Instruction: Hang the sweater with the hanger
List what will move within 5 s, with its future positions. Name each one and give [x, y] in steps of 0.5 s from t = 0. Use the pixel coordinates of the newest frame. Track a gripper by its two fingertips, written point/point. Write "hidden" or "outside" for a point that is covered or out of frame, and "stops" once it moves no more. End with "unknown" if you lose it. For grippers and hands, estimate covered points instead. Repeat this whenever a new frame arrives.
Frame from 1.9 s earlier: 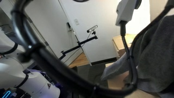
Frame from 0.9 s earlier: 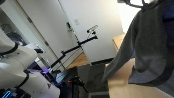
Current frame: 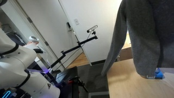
gray sweater: [148, 33] [148, 28] [151, 28] [154, 29] [156, 31] [162, 33] [169, 37] [171, 45] [172, 52] [171, 52] [170, 51]

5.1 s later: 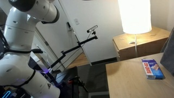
gray sweater: [170, 50] [170, 54] [157, 49] [159, 55] [170, 62] [169, 60] [170, 59] [170, 53] [171, 48] stops

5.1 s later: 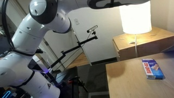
gray sweater: [171, 49] [171, 48] [171, 49] [170, 51] [170, 53] [170, 54] [170, 54] [170, 53] [170, 52] [171, 45] [167, 35]

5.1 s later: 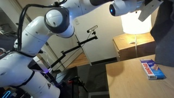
gray sweater: [166, 34] [162, 30] [158, 29] [159, 29] [158, 30] [155, 30] [150, 29] [155, 31] [164, 34] [164, 36] [164, 37]
gripper: outside outside/[150, 1] outside outside outside [133, 5]/[129, 6] [124, 6]/[121, 6] [138, 5]/[135, 3] [159, 12]/[156, 9] [163, 13]/[160, 10] [151, 13]/[150, 10]

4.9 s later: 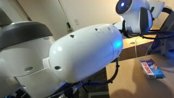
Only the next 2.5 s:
gripper: [153, 14]/[151, 11] [145, 11]/[145, 7] [149, 12]/[149, 8] [139, 12]/[140, 9] outside outside

